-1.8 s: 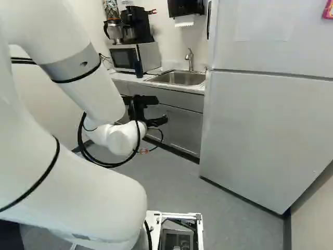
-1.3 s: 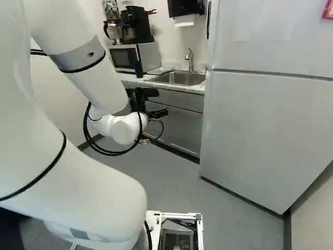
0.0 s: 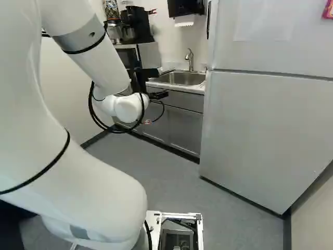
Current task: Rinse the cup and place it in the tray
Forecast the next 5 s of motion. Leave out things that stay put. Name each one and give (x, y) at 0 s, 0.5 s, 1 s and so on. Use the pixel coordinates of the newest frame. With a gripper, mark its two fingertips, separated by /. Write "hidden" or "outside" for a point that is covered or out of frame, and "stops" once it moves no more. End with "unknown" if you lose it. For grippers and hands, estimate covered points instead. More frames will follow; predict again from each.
black robot gripper: (140, 91)/(165, 92) (140, 85)/(165, 86) (140, 79)/(165, 80) (140, 74)/(165, 74) (139, 68)/(164, 69) (139, 64)/(164, 65) (139, 61)/(164, 61) (138, 57)/(164, 57) (138, 53)/(163, 53) (137, 48)/(163, 48) (137, 44)/(163, 44)

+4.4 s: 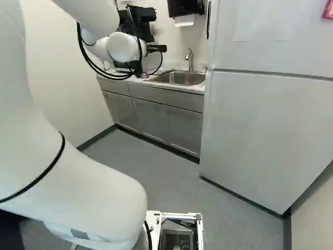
dark blue cup: (138, 69) (138, 69) (138, 69) (138, 69) (138, 69) (138, 70) (137, 70) (136, 71) (134, 73) (132, 75) (129, 77)
black robot gripper: (137, 49)/(163, 49) (137, 44)/(163, 44) (136, 40)/(162, 40) stops

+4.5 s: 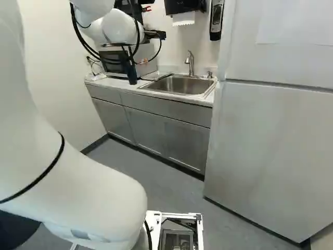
dark blue cup: (132, 75) (129, 77) (126, 79) (122, 81) (120, 83) (118, 85) (116, 86) stops
black robot gripper: (136, 37)/(162, 37) (136, 38)/(162, 38) (136, 38)/(162, 38) (136, 38)/(162, 38) (136, 38)/(162, 38) (136, 38)/(162, 38) (136, 38)/(162, 38) (136, 38)/(162, 38) (141, 40)/(167, 41) (147, 42)/(173, 43) (155, 48)/(180, 49)

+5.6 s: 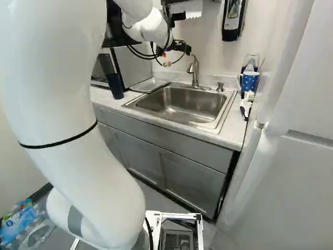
black robot gripper: (164, 55)/(188, 54) (169, 57)/(191, 56) (172, 58)/(194, 56) (172, 55)/(195, 53) (172, 52)/(195, 50) (173, 51)/(196, 50) (174, 51)/(197, 50) (176, 53)/(200, 52) (176, 58)/(202, 58) (175, 67)/(202, 69) (172, 76)/(200, 78)

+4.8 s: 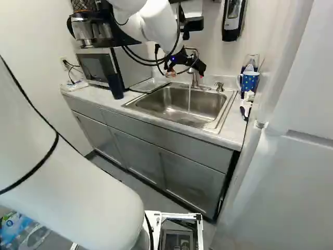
black robot gripper: (173, 74)/(201, 76) (170, 79)/(198, 81) (163, 80)/(192, 82) (154, 80)/(183, 82) (145, 80)/(173, 82) (136, 80)/(164, 82) (127, 82)/(155, 82) (118, 82)/(147, 82) (110, 83)/(138, 81) (106, 82)/(133, 81) (103, 82)/(128, 80)

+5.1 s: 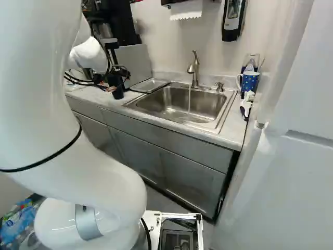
black robot gripper: (102, 82)/(127, 80) (104, 82)/(129, 80) (104, 82)/(128, 80) (104, 83)/(128, 81) (104, 84)/(128, 82) (104, 85)/(128, 83) (105, 85)/(128, 84) (105, 86)/(128, 84) (107, 86)/(126, 84) (110, 85)/(123, 83) (110, 82)/(123, 80)

